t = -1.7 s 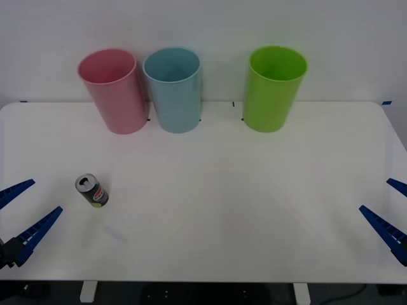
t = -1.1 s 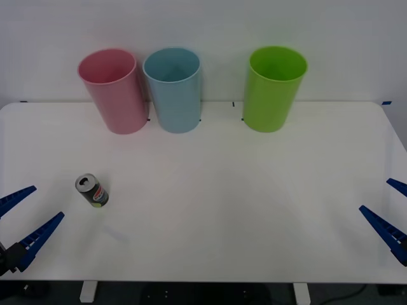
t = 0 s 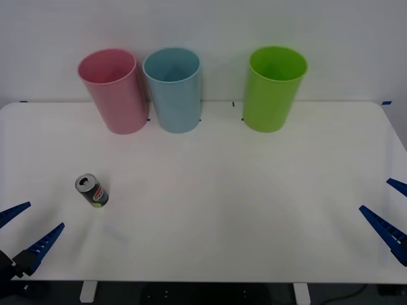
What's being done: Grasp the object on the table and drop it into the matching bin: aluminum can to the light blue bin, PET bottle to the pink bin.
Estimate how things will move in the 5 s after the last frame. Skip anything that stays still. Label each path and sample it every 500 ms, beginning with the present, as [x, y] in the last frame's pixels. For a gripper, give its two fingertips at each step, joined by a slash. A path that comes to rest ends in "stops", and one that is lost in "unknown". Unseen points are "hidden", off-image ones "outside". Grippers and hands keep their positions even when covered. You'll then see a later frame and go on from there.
black Pepsi can: [92, 191] [92, 191] [92, 191] [92, 191] [92, 191] [92, 191] [92, 191] [93, 189] [95, 185] [96, 175] [98, 153]
robot's left gripper: [62, 225]/[31, 205] [57, 234]/[24, 218] [70, 223]/[38, 211] [87, 213]/[56, 201] [102, 203]/[71, 192] [113, 193]/[84, 183] [118, 189]/[89, 179] [112, 187]/[95, 181] [105, 184]/[103, 183] [108, 174]/[106, 173] [106, 153]/[103, 152]

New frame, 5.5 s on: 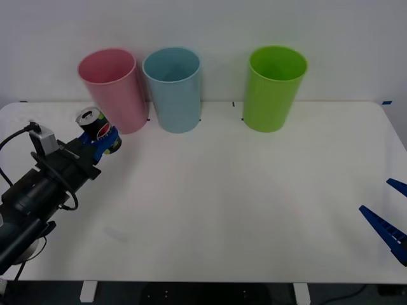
black Pepsi can: [99, 130] [105, 89] [119, 56] [138, 37] [155, 28] [160, 31] [165, 34] hidden hidden hidden hidden
robot's left gripper: [113, 126]/[110, 124] [119, 86]/[117, 85] [131, 50]/[128, 50] [148, 31]/[145, 31] [167, 24]/[164, 24] [171, 22]/[168, 22] [177, 22]/[162, 22] [187, 21]/[152, 23] [191, 23]/[156, 25] [179, 33]/[146, 34] [150, 54]/[119, 52]

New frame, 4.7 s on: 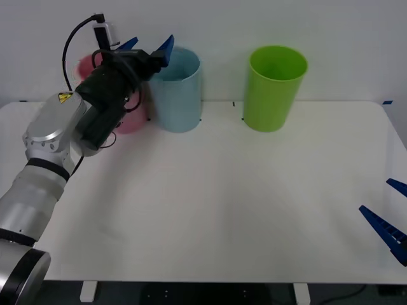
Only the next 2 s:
robot's left gripper: [170, 39]/[137, 40] [141, 63]/[110, 59] [104, 90]/[74, 80] [67, 128]/[40, 109] [46, 164]/[19, 140]

